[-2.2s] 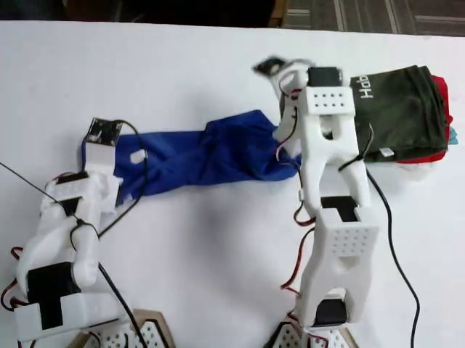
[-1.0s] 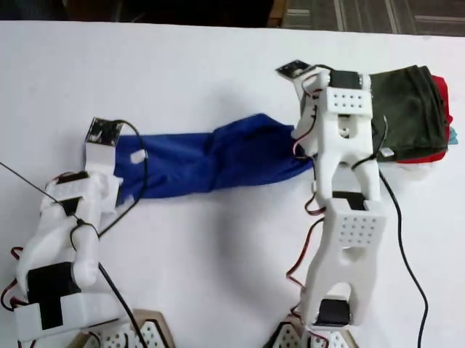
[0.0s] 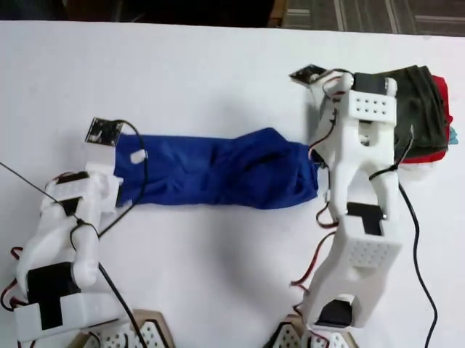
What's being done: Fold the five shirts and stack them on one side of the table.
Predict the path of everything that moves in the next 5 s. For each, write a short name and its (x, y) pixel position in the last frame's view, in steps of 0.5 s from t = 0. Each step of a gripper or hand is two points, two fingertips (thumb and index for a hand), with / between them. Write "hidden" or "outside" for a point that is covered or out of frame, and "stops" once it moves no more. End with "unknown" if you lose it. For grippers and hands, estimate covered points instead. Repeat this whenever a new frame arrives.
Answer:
blue shirt: (206, 170) (206, 170) (206, 170) (206, 168) (203, 166) (203, 167) (203, 167) (202, 169) (199, 171) stops
left gripper: (104, 181)/(94, 179) (104, 181)/(94, 179) (104, 181)/(94, 179) (104, 181)/(94, 179) (103, 181)/(94, 179) (100, 181)/(91, 179) (98, 180)/(88, 179) (92, 181)/(82, 179) (76, 182)/(67, 182) (54, 181)/(42, 183) (82, 182)/(67, 182)
right gripper: (326, 167)/(335, 162) (309, 171)/(320, 164) (295, 172)/(306, 164) (292, 156)/(302, 150) (287, 142)/(297, 137) (257, 153)/(266, 147) (226, 164)/(236, 158) (203, 176)/(213, 169) (192, 188)/(201, 181) (196, 190)/(205, 184) (259, 175)/(269, 170)

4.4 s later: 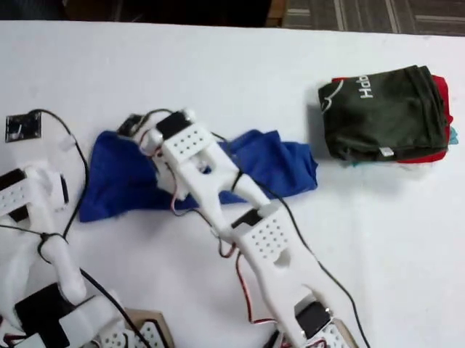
blue shirt: (198, 173) (197, 173) (196, 173) (197, 173) (180, 171) (172, 170) (169, 170) (167, 170) (176, 170) (182, 172) (181, 176)
left gripper: (48, 181)/(37, 183) (77, 182)/(62, 182) (105, 182)/(87, 181) (115, 181)/(102, 182) (91, 174)/(82, 177) (107, 167)/(99, 168) (135, 160)/(126, 158) (159, 153)/(149, 149) (167, 145)/(154, 142) (179, 147)/(165, 144) (200, 177)/(187, 170)
right gripper: (183, 194)/(193, 187) (246, 178)/(257, 173) (309, 163)/(321, 158) (329, 199)/(340, 197) (322, 225)/(333, 224) (319, 229)/(330, 228) stops

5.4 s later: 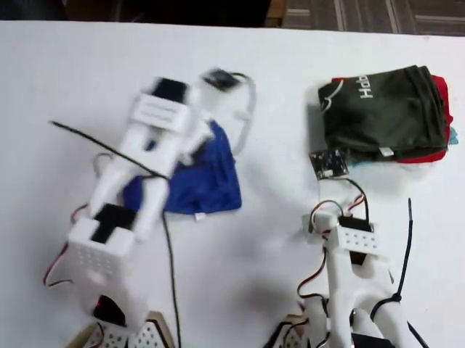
blue shirt: (182, 173) (181, 174) (180, 176) (179, 177) (181, 178) (194, 176) (201, 175) (201, 175) (202, 173) (216, 167) (289, 137)
left gripper: (187, 163)/(176, 156) (141, 161)/(129, 156) (95, 159)/(83, 156) (49, 157)/(36, 157) (39, 161)/(26, 160) (36, 163)/(23, 162) stops
right gripper: (318, 230)/(328, 228) (278, 207)/(293, 203) (238, 185)/(259, 177) (198, 162)/(225, 151) (203, 178)/(225, 168) (219, 177)/(234, 171) (217, 172)/(238, 163) (209, 170)/(237, 158) (227, 176)/(243, 170) (241, 171)/(250, 166) (307, 142)/(316, 138)

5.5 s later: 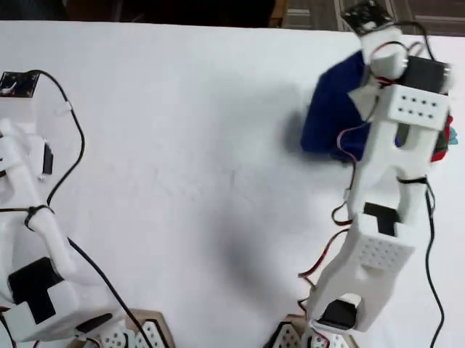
blue shirt: (362, 107) (381, 107) (386, 105) (387, 105) (391, 111) (394, 114) stops
left gripper: (33, 161)/(20, 159) (37, 166)/(24, 165) (39, 168)/(25, 167) (39, 167)/(26, 166) (39, 164)/(26, 163) (51, 174)/(38, 171) (79, 201)/(68, 196) (100, 219)/(90, 214) (113, 219)/(105, 216) (135, 235)/(125, 232) (138, 238)/(128, 234)
right gripper: (373, 114)/(382, 110) (414, 118)/(424, 114) (427, 111)/(437, 108) (438, 101)/(450, 100) (429, 113)/(444, 111) (414, 126)/(430, 125) (388, 141)/(406, 142) (348, 186)/(361, 187) (325, 223)/(335, 222) (320, 244)/(330, 244) (320, 244)/(330, 244)

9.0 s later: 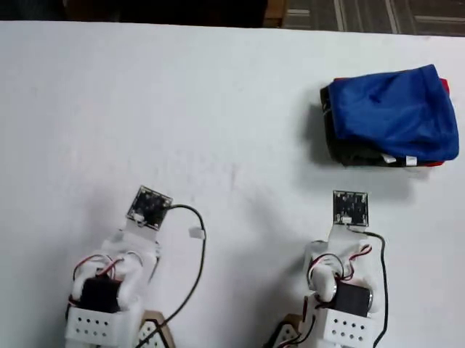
blue shirt: (395, 114) (395, 114) (395, 114) (393, 121) (390, 123) (390, 119) (388, 115) stops
human hand: outside outside (439, 97)/(421, 112) (429, 72)/(386, 79) (416, 82)/(387, 94) (419, 78)/(389, 83) (404, 102)/(370, 143) outside outside outside outside

